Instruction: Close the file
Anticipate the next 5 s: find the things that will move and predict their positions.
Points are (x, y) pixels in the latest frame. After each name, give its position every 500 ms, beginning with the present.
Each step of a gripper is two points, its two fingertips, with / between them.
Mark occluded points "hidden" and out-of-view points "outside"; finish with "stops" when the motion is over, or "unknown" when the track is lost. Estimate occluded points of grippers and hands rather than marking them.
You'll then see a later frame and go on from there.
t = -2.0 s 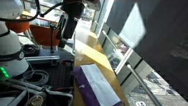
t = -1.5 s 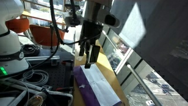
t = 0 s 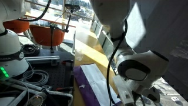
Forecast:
purple file folder with white pages: (95, 85) (95, 85) (95, 85) (95, 85) (95, 84) (95, 84) (94, 83) (94, 82) (96, 83) (100, 84) (104, 85)
gripper: outside/(119, 98) outside/(111, 100) outside/(104, 103) outside/(101, 103) outside/(99, 100) outside/(99, 99) outside/(99, 104) outside (107, 105)/(107, 105) (119, 90)/(119, 90) (120, 76)/(120, 76)

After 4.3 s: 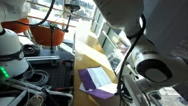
purple file folder with white pages: (98, 84) (105, 85) (101, 87) (105, 92) (105, 88) (104, 88) (101, 89) (101, 88) (101, 86) (100, 84) (99, 84)
gripper: (115, 95)/(115, 95) (123, 79)/(123, 78) (117, 82)/(117, 81) (123, 84)/(123, 84) (120, 77)/(120, 77) (117, 76)/(117, 76) (115, 78)/(114, 78) (114, 76)/(114, 76) (113, 72)/(112, 72) (108, 73)/(107, 73) (109, 74)/(103, 73)

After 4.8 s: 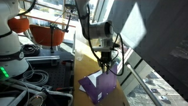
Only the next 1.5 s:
gripper: (108, 74)/(104, 73) (109, 74)/(100, 70) (102, 77)/(95, 69) (106, 76)/(100, 66)

